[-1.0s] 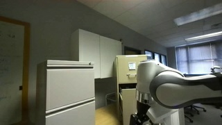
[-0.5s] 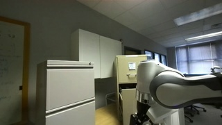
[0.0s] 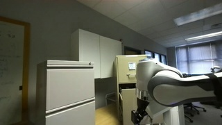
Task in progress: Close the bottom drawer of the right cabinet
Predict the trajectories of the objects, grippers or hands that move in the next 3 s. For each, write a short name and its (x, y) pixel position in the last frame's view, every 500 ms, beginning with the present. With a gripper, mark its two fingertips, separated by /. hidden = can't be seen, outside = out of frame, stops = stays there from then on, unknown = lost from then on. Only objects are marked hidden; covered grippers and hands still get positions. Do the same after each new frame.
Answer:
beige file drawer: (141, 106) (141, 106) (141, 106) (138, 102) (135, 99) (134, 97) (134, 97)
gripper: (150, 121)/outside (142, 103)/(138, 106) (132, 98)/(131, 98) (131, 93)/(131, 93) (133, 85)/(133, 85) (133, 83)/(133, 83) (133, 83)/(133, 83)

